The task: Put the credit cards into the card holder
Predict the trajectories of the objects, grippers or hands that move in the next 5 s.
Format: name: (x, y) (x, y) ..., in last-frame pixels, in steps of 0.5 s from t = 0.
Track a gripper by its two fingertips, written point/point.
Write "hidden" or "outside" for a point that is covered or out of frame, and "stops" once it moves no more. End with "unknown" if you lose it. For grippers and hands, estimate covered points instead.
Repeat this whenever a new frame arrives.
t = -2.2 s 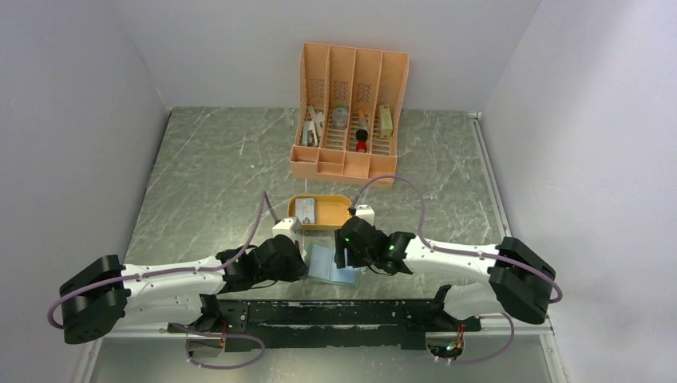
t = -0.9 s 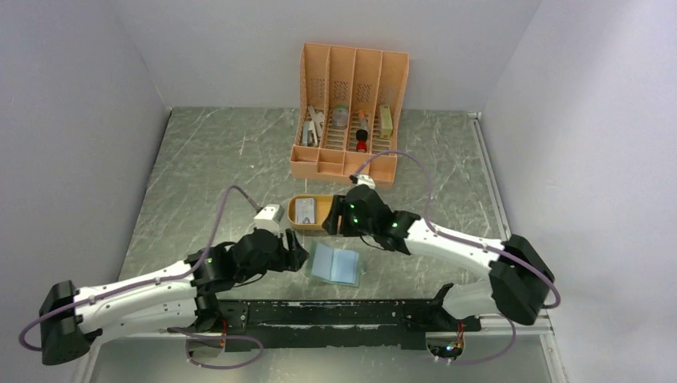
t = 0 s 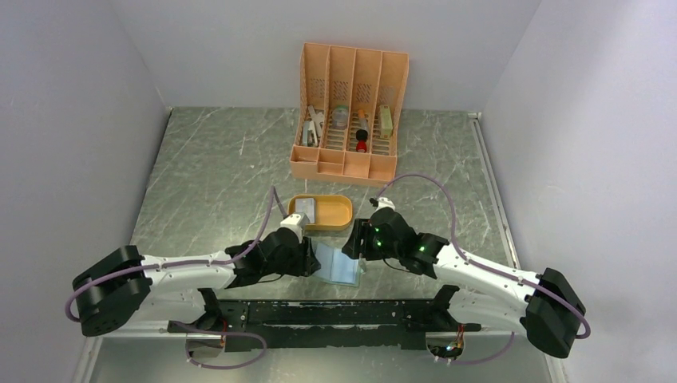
robot's left gripper: (309, 263)/(319, 265) (312, 263)/(313, 263) (302, 266)/(302, 266) (289, 262)/(306, 259) (297, 252)/(310, 253) (304, 264)/(311, 265) stops
robot's right gripper: (343, 249)/(359, 249) (344, 249)/(358, 248) (341, 245)/(355, 245) (332, 237)/(348, 237) (306, 217)/(326, 218) (308, 213)/(326, 214) (308, 214)/(323, 215) (314, 212)/(319, 212) stops

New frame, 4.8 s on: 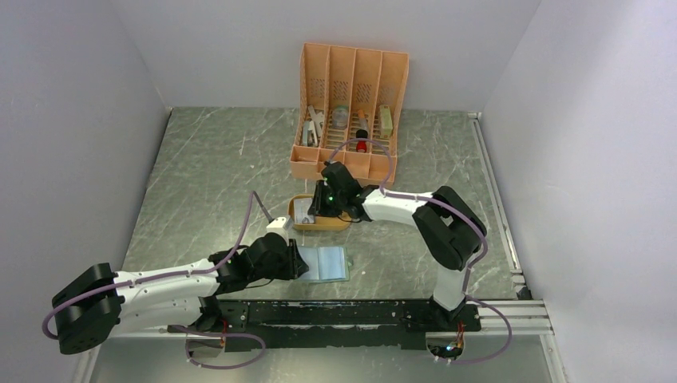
grey credit card: (305, 211) (305, 211) (305, 211) (306, 211) (307, 211) (309, 212) (308, 211) (308, 210) (307, 207) (313, 199) (331, 235)
robot's right gripper: (309, 212)/(314, 213) (309, 215)/(324, 217) (303, 212)/(320, 214) (308, 213)/(319, 215) (313, 213)/(320, 214) (316, 213)/(320, 213) (317, 210)/(318, 210) (315, 208)/(315, 208) (315, 208)/(315, 209) (315, 193)/(316, 194) (336, 230)/(336, 230)

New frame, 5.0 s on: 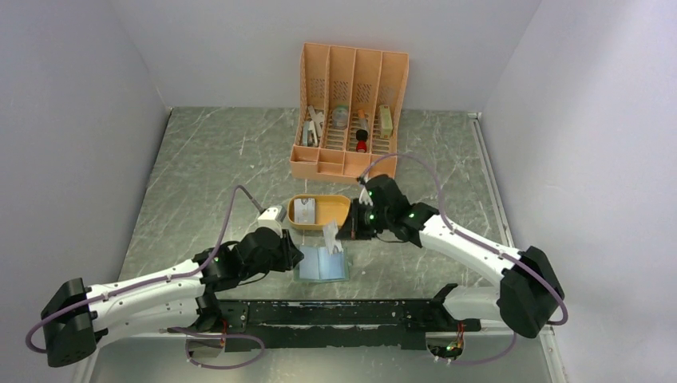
grey credit card: (332, 237) (332, 259) (326, 263) (323, 264) (321, 264) (319, 264) (316, 265) stops
robot's left gripper: (297, 254)/(302, 254) (295, 260)/(300, 261) (293, 263)/(297, 264) (292, 265)/(296, 265) (291, 266)/(295, 266) (288, 267)/(290, 267) (289, 267)/(289, 267) stops
robot's right gripper: (337, 237)/(337, 237) (335, 257)/(335, 257) (331, 260)/(331, 260) (329, 263)/(330, 263) (325, 263)/(325, 263) (324, 263)/(325, 263) (321, 262)/(322, 262) (319, 267)/(319, 267) stops

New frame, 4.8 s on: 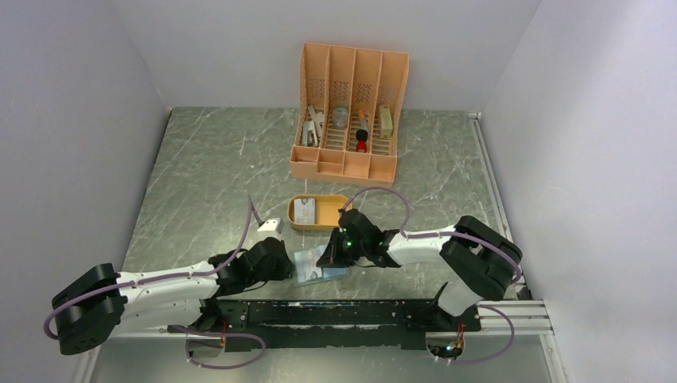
robot's left gripper: (293, 266)/(293, 266) (294, 266)/(294, 266) (294, 266)/(295, 266) (295, 266)/(295, 266) (288, 262)/(291, 262) (307, 262)/(314, 263) (304, 264)/(312, 265) (268, 250)/(286, 249) stops
robot's right gripper: (318, 264)/(318, 264) (315, 265)/(315, 265) (313, 266)/(320, 267) (311, 267)/(319, 268) (318, 247)/(330, 246) (336, 257)/(348, 256) (343, 251)/(355, 250) (310, 210)/(327, 212) (304, 209)/(320, 212) (307, 212)/(317, 214) (311, 211)/(319, 213)

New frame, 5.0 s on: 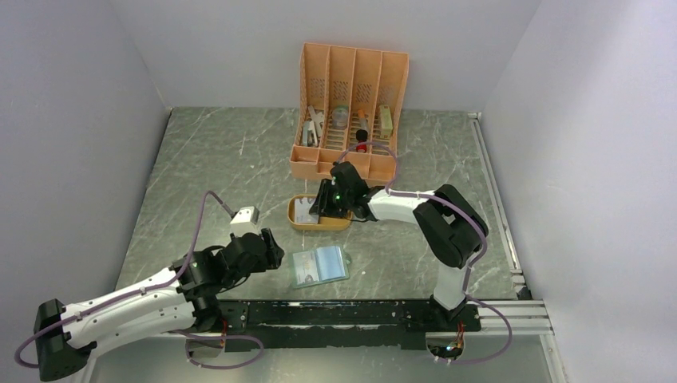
grey credit card: (307, 212) (309, 212) (309, 210) (309, 204) (313, 200) (325, 215) (346, 256) (349, 265) (347, 269) stops
robot's left gripper: (265, 253)/(283, 251) (265, 253)/(283, 251) (266, 253)/(283, 251) (265, 253)/(283, 251) (267, 247)/(283, 245) (277, 248)/(294, 248) (304, 265)/(319, 268) (305, 266)/(321, 270) (308, 264)/(324, 268) (314, 264)/(323, 266) (317, 265)/(317, 265)
robot's right gripper: (310, 211)/(320, 213) (313, 211)/(318, 212) (315, 208)/(316, 208) (314, 207)/(314, 207) (313, 192)/(313, 193) (337, 215)/(337, 215) (350, 256)/(351, 256) (352, 266)/(352, 266) (346, 271)/(346, 271) (342, 274)/(343, 274) (348, 269)/(348, 269)

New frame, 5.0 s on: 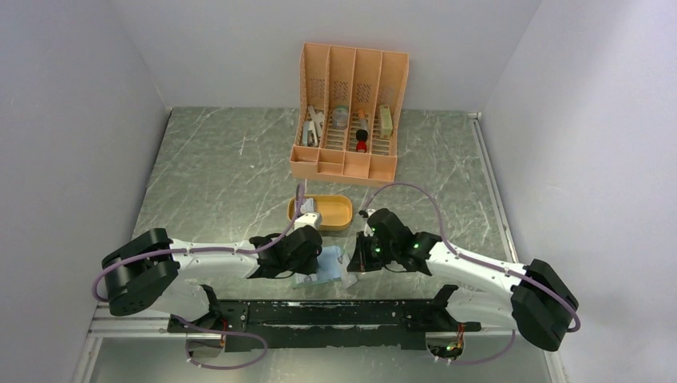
grey credit card: (346, 271) (346, 271) (344, 272) (341, 273) (334, 274) (322, 273) (317, 270) (317, 267) stops
robot's left gripper: (317, 265)/(317, 265) (317, 264)/(317, 264) (317, 264)/(317, 264) (314, 264)/(316, 265) (310, 261)/(315, 262) (302, 254)/(312, 255) (296, 259)/(303, 260) (293, 266)/(296, 267) (290, 266)/(293, 266) (286, 269)/(288, 270) (287, 269)/(288, 269)
robot's right gripper: (349, 269)/(349, 269) (349, 268)/(349, 268) (348, 271)/(348, 271) (343, 272)/(343, 272) (339, 271)/(339, 271) (326, 271)/(326, 271) (319, 270)/(319, 270) (323, 265)/(323, 265) (319, 264)/(319, 264) stops

